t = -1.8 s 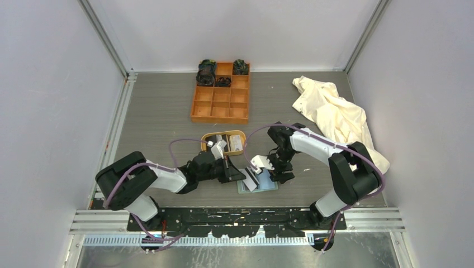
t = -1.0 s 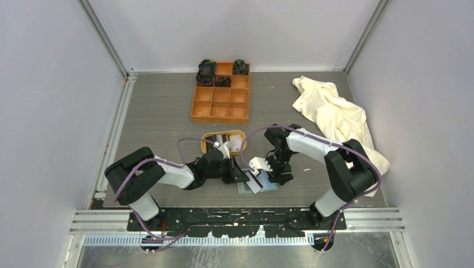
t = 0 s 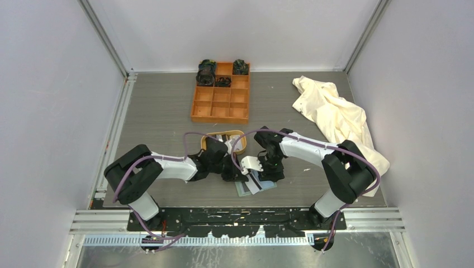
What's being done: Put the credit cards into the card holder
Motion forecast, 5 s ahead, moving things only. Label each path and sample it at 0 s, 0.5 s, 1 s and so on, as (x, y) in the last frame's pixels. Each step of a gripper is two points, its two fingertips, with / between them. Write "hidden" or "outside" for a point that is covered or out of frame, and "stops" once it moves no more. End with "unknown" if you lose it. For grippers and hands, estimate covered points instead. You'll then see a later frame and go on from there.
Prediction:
white card with black stripe: (253, 183) (248, 181) (243, 180) (239, 182) (234, 186) (233, 186) (237, 183) (241, 180) (242, 177) stops
robot's left gripper: (247, 180)/(248, 180) (245, 177)/(245, 177) (236, 176)/(236, 176) (234, 185)/(234, 185) (227, 185)/(227, 185) (228, 186)/(228, 186) (233, 180)/(233, 180) (236, 175)/(236, 175) (235, 173)/(238, 177) (241, 174)/(241, 175) (241, 173)/(241, 173)
robot's right gripper: (274, 181)/(270, 170) (270, 177)/(267, 165) (263, 173)/(260, 159) (261, 173)/(257, 161) (258, 171)/(257, 162) (256, 171)/(256, 162) (249, 172)/(249, 163) (244, 179)/(243, 173) (244, 175)/(244, 174) (244, 170)/(244, 170) (253, 170)/(253, 160)

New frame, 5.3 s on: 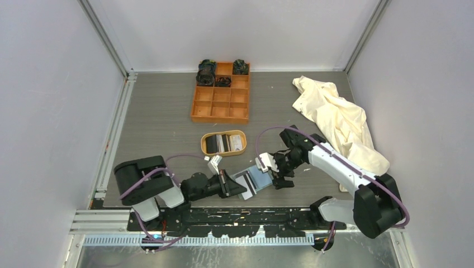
robot's left gripper: (246, 187)/(246, 187) (248, 183)/(249, 183) (249, 181)/(249, 181) (251, 182)/(251, 182) (251, 182)/(252, 182) (252, 182)/(252, 182) (253, 181)/(254, 180) stops
robot's right gripper: (276, 188)/(270, 169) (276, 184)/(269, 167) (277, 184)/(271, 169) (275, 183)/(269, 170) (275, 183)/(270, 171) (274, 183)/(270, 171) (274, 183)/(269, 171) (274, 183)/(270, 171) (274, 184)/(270, 171) (271, 181)/(267, 165) (247, 191)/(247, 190)

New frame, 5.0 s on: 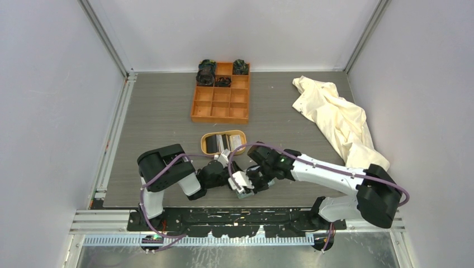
robot's left gripper: (255, 181)/(256, 180) (256, 181)/(257, 180) (256, 180)/(257, 179) (255, 180)/(257, 178) (252, 180)/(254, 178) (244, 182)/(247, 181) (233, 183)/(235, 182) (238, 180)/(239, 180) (240, 176)/(241, 176) stops
robot's right gripper: (246, 191)/(246, 191) (247, 187)/(246, 187) (251, 185)/(251, 185) (253, 183)/(253, 183) (254, 182)/(254, 182) (256, 178)/(256, 177) (246, 177)/(246, 177) (244, 177)/(244, 176) (244, 174)/(244, 173) (247, 168)/(247, 167) (252, 167)/(252, 167)

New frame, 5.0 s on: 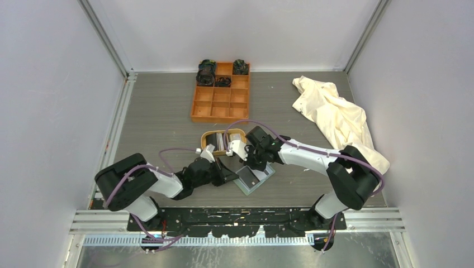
robot's left gripper: (237, 175)/(238, 175) (231, 172)/(234, 171) (227, 177)/(232, 176) (229, 186)/(234, 185) (240, 181)/(244, 180) (233, 174)/(238, 173) (255, 166)/(256, 166) (251, 171)/(252, 171) stops
robot's right gripper: (252, 168)/(252, 167) (253, 168)/(253, 168) (260, 160)/(262, 156) (262, 168)/(265, 166) (264, 169)/(267, 166) (266, 160)/(270, 158) (268, 160)/(271, 159) (260, 172)/(260, 172) (262, 170)/(263, 169) (270, 160)/(271, 158) (269, 167)/(272, 165)

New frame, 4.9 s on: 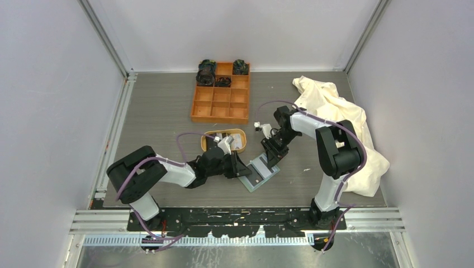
white card with black stripe: (262, 167) (262, 167) (259, 168) (257, 169) (256, 171) (254, 172) stops
robot's right gripper: (269, 167)/(272, 165) (270, 168)/(274, 166) (267, 168)/(269, 166) (264, 167)/(265, 167) (261, 170)/(262, 170) (259, 171)/(260, 171) (256, 176)/(257, 175) (259, 178)/(261, 171) (261, 189)/(256, 169) (259, 182)/(256, 162) (260, 181)/(258, 161)

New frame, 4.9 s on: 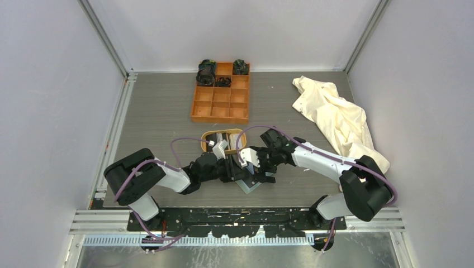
robot's left gripper: (244, 175)/(248, 175) (244, 175)/(248, 174) (242, 173)/(248, 171) (240, 168)/(248, 166) (240, 168)/(249, 166) (240, 169)/(249, 167) (241, 169)/(247, 167) (233, 176)/(239, 176) (222, 178)/(227, 177) (214, 171)/(222, 169) (194, 148)/(206, 142)
robot's right gripper: (260, 181)/(258, 161) (261, 180)/(258, 161) (261, 179)/(259, 162) (261, 179)/(259, 162) (261, 179)/(259, 162) (261, 179)/(258, 162) (261, 176)/(260, 158) (252, 173)/(252, 168) (246, 180)/(247, 177) (251, 165)/(253, 157) (228, 137)/(236, 132)

